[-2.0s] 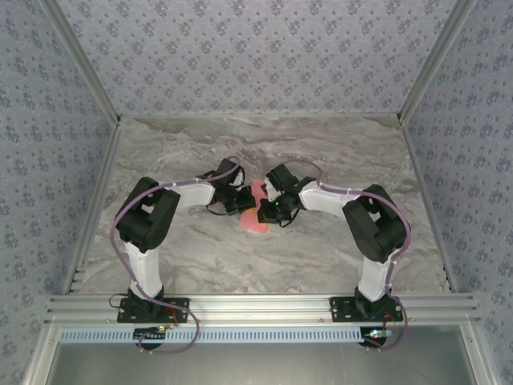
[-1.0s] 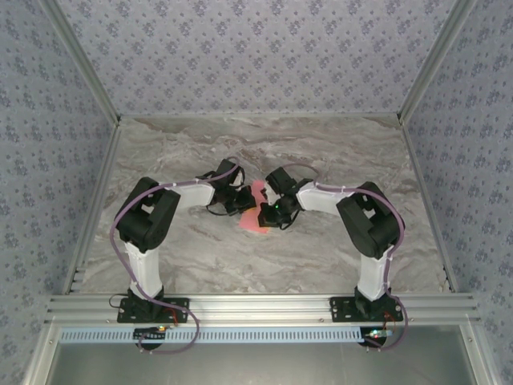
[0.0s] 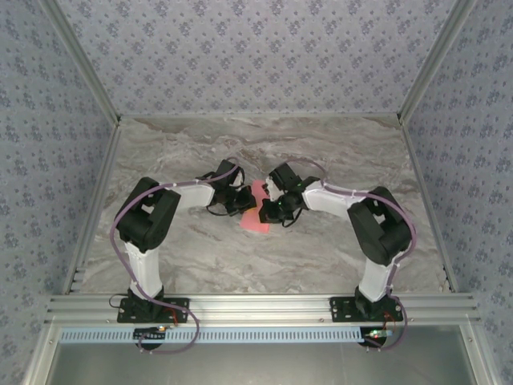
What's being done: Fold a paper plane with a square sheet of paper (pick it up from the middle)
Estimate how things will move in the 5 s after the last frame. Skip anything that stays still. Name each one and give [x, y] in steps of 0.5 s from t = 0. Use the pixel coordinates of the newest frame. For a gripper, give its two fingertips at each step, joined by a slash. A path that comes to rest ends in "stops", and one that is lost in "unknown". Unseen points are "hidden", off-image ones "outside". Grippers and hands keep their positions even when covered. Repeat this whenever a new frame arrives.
robot's left gripper: [255, 208]/[255, 208] [255, 208]/[255, 208] [255, 208]/[255, 208] [256, 208]/[256, 208] [261, 214]/[262, 214] [261, 216]/[261, 216] [244, 203]/[247, 202] [239, 191]/[251, 186] [240, 209]/[253, 200] [251, 208]/[259, 201] [259, 209]/[265, 204]
robot's right gripper: [261, 222]/[261, 222] [264, 226]/[265, 226] [269, 222]/[269, 222] [265, 225]/[265, 225] [266, 225]/[266, 225] [267, 226]/[267, 226] [269, 226]/[269, 226] [271, 206]/[276, 207] [270, 207]/[276, 208] [276, 208]/[276, 208] [276, 207]/[276, 207]

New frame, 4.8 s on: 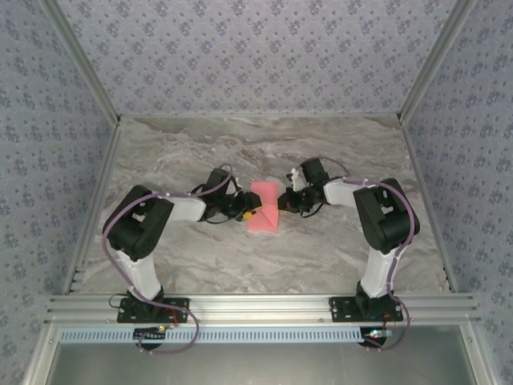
pink sheet of paper: [264, 207] [262, 205] [256, 192] [205, 175] [221, 189] [233, 196] [237, 201] [237, 201] [238, 201] [259, 209] [260, 209]
robot's left gripper: [255, 212]/[262, 206] [262, 207]/[264, 205] [252, 196]/[252, 196] [206, 176]/[206, 176] [226, 197]/[226, 197] [238, 201]/[250, 207] [229, 184]/[248, 181] [190, 207]/[201, 200] [192, 207]/[203, 200] [224, 204]/[230, 200] [252, 204]/[254, 203]
robot's right gripper: [276, 208]/[276, 208] [276, 205]/[278, 206] [286, 182]/[307, 187] [298, 178]/[323, 184] [308, 179]/[333, 188] [309, 181]/[334, 191] [284, 184]/[298, 187] [230, 203]/[235, 203] [227, 211]/[231, 210] [255, 215]/[264, 214] [275, 210]/[285, 213]

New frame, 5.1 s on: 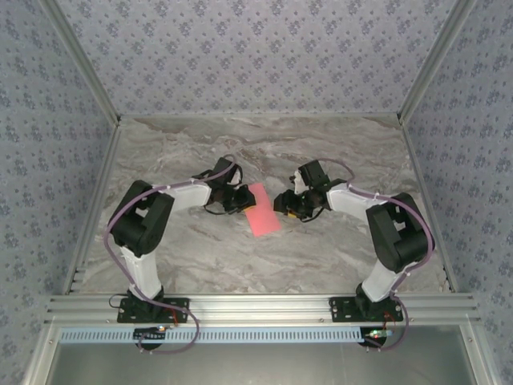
robot's right gripper: [274, 210]/[284, 213] [273, 218]/[282, 221] [272, 223]/[278, 225] [275, 221]/[275, 221] [258, 215]/[258, 215] [253, 213]/[253, 213] stops

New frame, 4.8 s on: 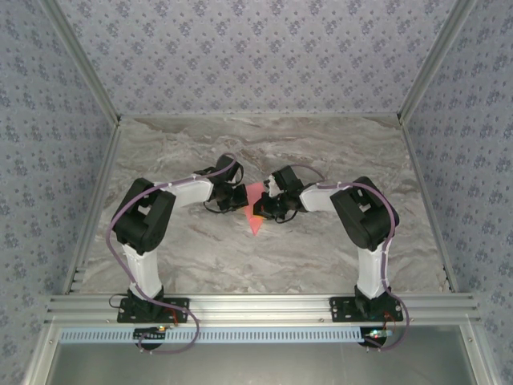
robot's left gripper: [245, 206]/[245, 206] [245, 206]/[245, 206] [229, 198]/[231, 197] [249, 208]/[249, 208] [250, 208]/[250, 208] [250, 209]/[250, 209] [249, 211]/[249, 211] stops
robot's right gripper: [252, 215]/[252, 215] [252, 215]/[253, 215] [248, 213]/[253, 215] [253, 215]/[253, 215] [253, 215]/[253, 215] [253, 215]/[253, 215] [253, 215]/[253, 215] [255, 214]/[255, 214] [261, 211]/[261, 211] [278, 198]/[278, 198] [265, 206]/[265, 206]

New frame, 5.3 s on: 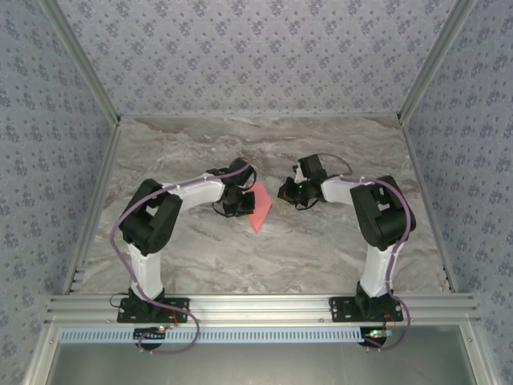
robot's left gripper: [247, 214]/[247, 214] [247, 214]/[247, 214] [247, 214]/[247, 214] [247, 214]/[247, 214] [247, 214]/[247, 214] [247, 214]/[247, 214] [248, 210]/[248, 210] [244, 205]/[249, 205] [252, 219]/[252, 219] [252, 224]/[252, 224] [239, 238]/[239, 238]
robot's right gripper: [277, 197]/[278, 197] [257, 218]/[258, 218] [255, 227]/[255, 227] [256, 233]/[256, 233] [258, 218]/[258, 218] [259, 217]/[259, 217] [266, 203]/[266, 203] [266, 208]/[266, 208] [264, 213]/[264, 213] stops

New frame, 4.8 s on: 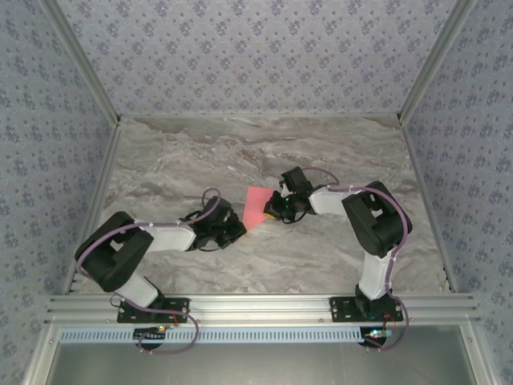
pink sheet of paper: [257, 206] [259, 206] [259, 206] [259, 206] [259, 206] [258, 206] [257, 206] [262, 203] [270, 204] stops
robot's left gripper: [244, 232]/[244, 232] [242, 216]/[243, 216] [250, 210]/[250, 210] [247, 213]/[247, 213] [246, 213]/[246, 213] [246, 213]/[246, 213] [245, 213]/[245, 213] [232, 200]/[247, 196] [229, 201]/[249, 199] [242, 209]/[260, 215] [251, 211]/[265, 221]
robot's right gripper: [265, 214]/[265, 214] [267, 212]/[267, 212] [273, 196]/[281, 202] [271, 204]/[280, 209] [266, 207]/[273, 212] [265, 208]/[271, 212] [261, 207]/[264, 209] [269, 206]/[269, 206] [272, 197]/[272, 197] [268, 205]/[268, 205] [271, 206]/[271, 206]

